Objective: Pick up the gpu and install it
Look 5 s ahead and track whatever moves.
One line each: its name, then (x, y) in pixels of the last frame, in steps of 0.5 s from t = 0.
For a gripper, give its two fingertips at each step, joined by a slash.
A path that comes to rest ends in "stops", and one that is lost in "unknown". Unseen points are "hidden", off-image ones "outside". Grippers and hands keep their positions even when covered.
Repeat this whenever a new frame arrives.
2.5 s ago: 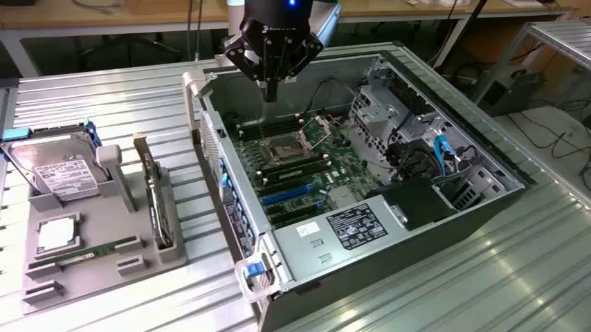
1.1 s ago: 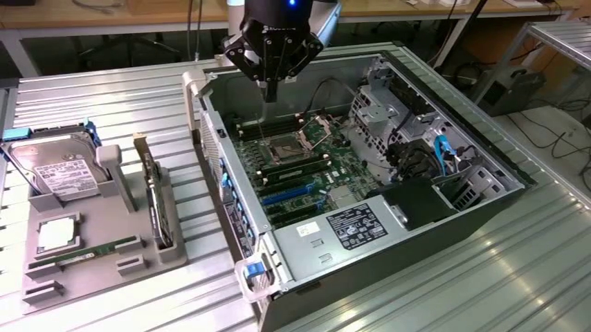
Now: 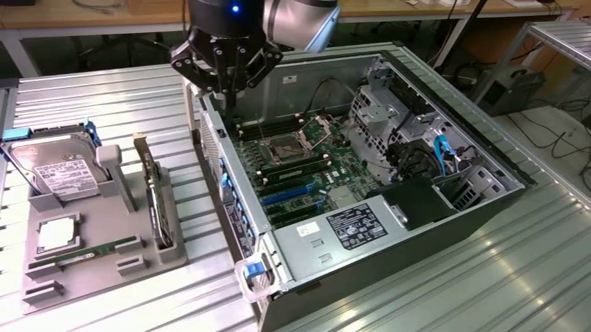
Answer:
gripper: (231, 112)/(231, 112) (213, 117)/(212, 117) (195, 124)/(195, 124) (176, 131)/(176, 131) (156, 141)/(155, 141) (144, 147)/(144, 147) (144, 147)/(144, 147) (144, 147)/(144, 147) (146, 147)/(142, 147) (153, 145)/(135, 148) (154, 150)/(137, 153)

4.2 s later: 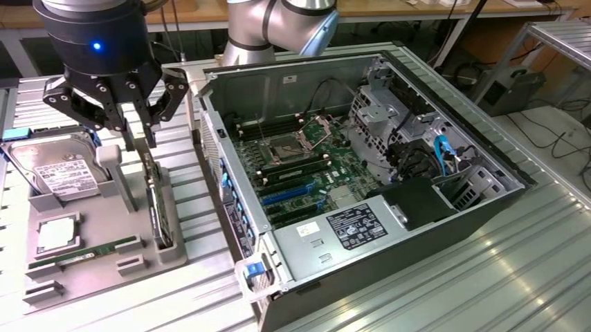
gripper: (150, 146)/(138, 148) (153, 147)/(136, 149) (155, 152)/(138, 155) (155, 159)/(138, 162) (156, 164)/(139, 167) (157, 169)/(141, 172) (161, 174)/(139, 178) (161, 179)/(140, 183) (160, 185)/(140, 189) (160, 189)/(140, 193) (161, 192)/(141, 196)

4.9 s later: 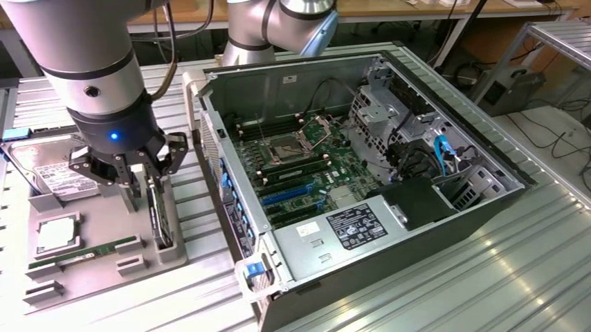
gripper: (161, 191)/(141, 195) (161, 194)/(141, 198) (162, 197)/(143, 201) (164, 202)/(144, 206) stops

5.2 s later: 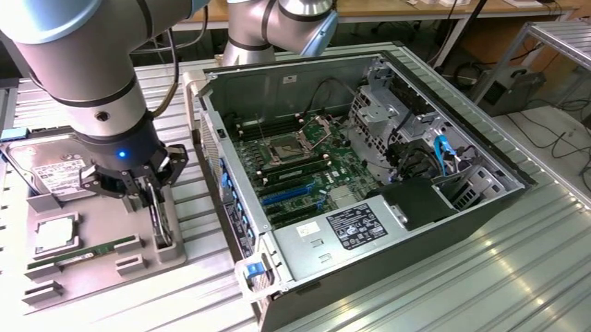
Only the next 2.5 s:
graphics card: (154, 199) (152, 195) (150, 190) (147, 183) (144, 174) (145, 166)
gripper: (159, 201)/(148, 204) (158, 197)/(147, 200) (156, 191)/(144, 194) (153, 182)/(141, 185) (151, 169)/(138, 172) (151, 157)/(137, 160)

